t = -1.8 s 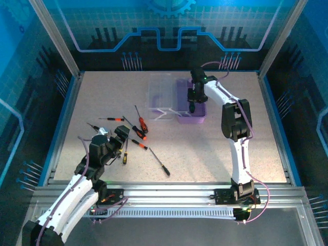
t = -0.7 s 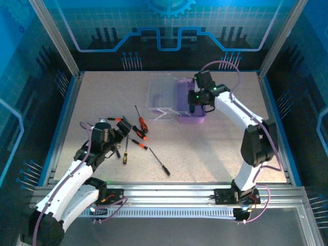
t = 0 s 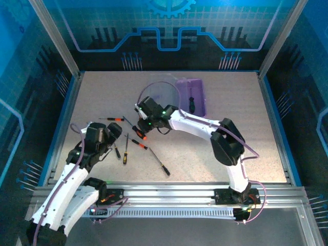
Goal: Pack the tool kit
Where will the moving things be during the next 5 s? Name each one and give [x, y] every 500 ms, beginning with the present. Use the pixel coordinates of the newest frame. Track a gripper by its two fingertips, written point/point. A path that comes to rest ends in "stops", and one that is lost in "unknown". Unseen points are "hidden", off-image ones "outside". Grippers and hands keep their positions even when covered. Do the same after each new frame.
black screwdriver with orange accents: [136, 129] [136, 129] [134, 130] [134, 130] [135, 131] [134, 127] [136, 123] [148, 117] [169, 109] [191, 100] [198, 99]
robot's left gripper: [105, 142]/[117, 128] [105, 145]/[118, 131] [106, 145]/[118, 131] [106, 145]/[118, 131] [106, 145]/[118, 131] [106, 145]/[118, 131] [108, 144]/[120, 130] [117, 135]/[126, 124] [135, 132]/[143, 123] [151, 138]/[161, 132] [148, 134]/[158, 128]
robot's right gripper: [142, 125]/[146, 123] [134, 132]/[138, 127] [136, 135]/[141, 130] [136, 135]/[140, 131] [137, 136]/[140, 133] [136, 134]/[140, 130] [139, 131]/[143, 128] [145, 123]/[149, 120] [169, 108]/[174, 107] [195, 101]/[200, 101] [194, 104]/[199, 103]

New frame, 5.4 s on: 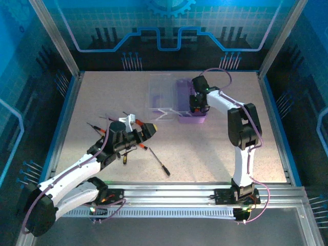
robot's left gripper: [145, 134]/[156, 128] [145, 135]/[156, 129] [145, 135]/[156, 129] [143, 136]/[155, 130] [132, 135]/[145, 127] [129, 127]/[143, 118] [133, 125]/[141, 118] [131, 127]/[138, 119] [132, 125]/[138, 119] [134, 125]/[137, 122] [134, 120]/[136, 118]
robot's right gripper: [194, 104]/[199, 104] [194, 104]/[199, 105] [194, 102]/[200, 102] [196, 93]/[202, 93] [190, 99]/[196, 98] [192, 105]/[200, 104] [198, 107]/[208, 107] stops

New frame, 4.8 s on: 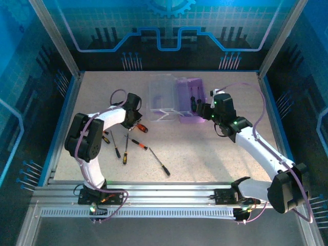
red-handled screwdriver: [135, 124] [134, 114] [137, 124] [142, 122] [143, 122] [144, 122] [144, 122] [151, 118] [166, 106] [194, 93] [198, 91]
robot's left gripper: [134, 124]/[136, 122] [131, 111]/[132, 109] [137, 123]/[139, 122] [141, 121]/[143, 120] [143, 122]/[145, 121] [143, 122]/[145, 120] [140, 123]/[147, 119] [126, 123]/[137, 115] [123, 133]/[134, 125] [125, 137]/[136, 128] [127, 137]/[138, 128]
robot's right gripper: [201, 106]/[210, 107] [191, 108]/[201, 108] [155, 123]/[163, 119] [147, 132]/[154, 129] [145, 133]/[150, 131] [146, 131]/[149, 131] [146, 131]/[149, 131] [151, 132]/[153, 131] [165, 117]/[168, 117] [194, 100]/[197, 100] [195, 99]/[198, 100]

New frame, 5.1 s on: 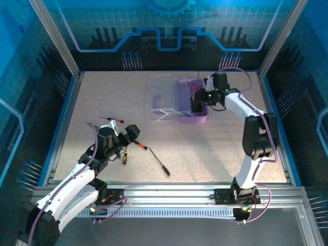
red-handled screwdriver: [197, 91] [196, 94] [194, 96] [190, 98] [185, 100] stops
long black-and-yellow screwdriver: [160, 162] [160, 162] [160, 162] [160, 162] [160, 162] [160, 162] [160, 162] [160, 162] [160, 162] [160, 162] [162, 155]
robot's left gripper: [127, 137]/[138, 128] [127, 137]/[138, 128] [127, 137]/[138, 128] [127, 138]/[138, 129] [127, 138]/[138, 129] [122, 140]/[134, 130] [118, 144]/[126, 138] [140, 154]/[150, 152] [156, 160]/[162, 159] [158, 160]/[159, 160] [164, 155]/[164, 155]
robot's right gripper: [195, 98]/[198, 99] [195, 103]/[198, 104] [193, 104]/[197, 105] [191, 104]/[196, 105] [192, 102]/[197, 103] [197, 100]/[202, 101] [188, 119]/[193, 119] [190, 119]/[195, 119] stops

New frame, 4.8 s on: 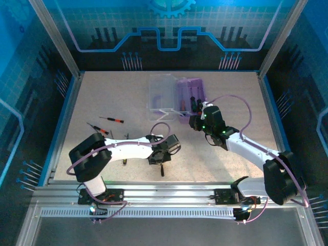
long black-and-yellow screwdriver: [161, 161] [164, 147] [149, 130] [150, 129] [151, 129] [162, 111] [174, 94] [180, 89] [180, 92] [177, 95] [176, 96]
robot's left gripper: [160, 158]/[161, 158] [164, 144]/[164, 144] [148, 127]/[148, 127] [150, 126]/[150, 126] [151, 126]/[152, 125] [122, 121]/[138, 114] [114, 135]/[130, 128] [115, 136]/[131, 129] [118, 141]/[133, 133] [119, 142]/[134, 134] [118, 144]/[133, 136]
robot's right gripper: [192, 118]/[197, 118] [182, 120]/[189, 120] [162, 133]/[167, 131] [153, 140]/[158, 138] [152, 138]/[153, 137] [156, 128]/[158, 128] [175, 93]/[177, 93] [180, 95]/[182, 95] [178, 100]/[180, 100] [176, 99]/[179, 100] [179, 97]/[182, 98]

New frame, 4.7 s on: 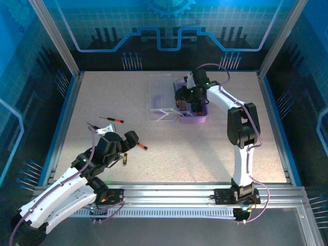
black-and-yellow screwdriver: [126, 150] [126, 150] [126, 150] [126, 150] [126, 148] [127, 142] [128, 131] [149, 126] [168, 128] [174, 130] [174, 130]
robot's left gripper: [119, 142]/[134, 135] [119, 146]/[132, 140] [123, 150]/[130, 148] [120, 158]/[127, 157] [123, 159]/[127, 158] [126, 150]/[128, 149] [124, 142]/[126, 142] [148, 133]/[150, 134] [169, 136]/[170, 136] [171, 140]/[173, 140] [171, 140]/[173, 140]
robot's right gripper: [175, 98]/[179, 99] [181, 95]/[185, 97] [184, 121]/[189, 121] [184, 120]/[189, 120] [184, 121]/[189, 121] [184, 120]/[189, 120] [184, 120]/[189, 120] [183, 119]/[189, 119] [176, 117]/[182, 117] [173, 119]/[175, 119] [173, 118]/[175, 118]

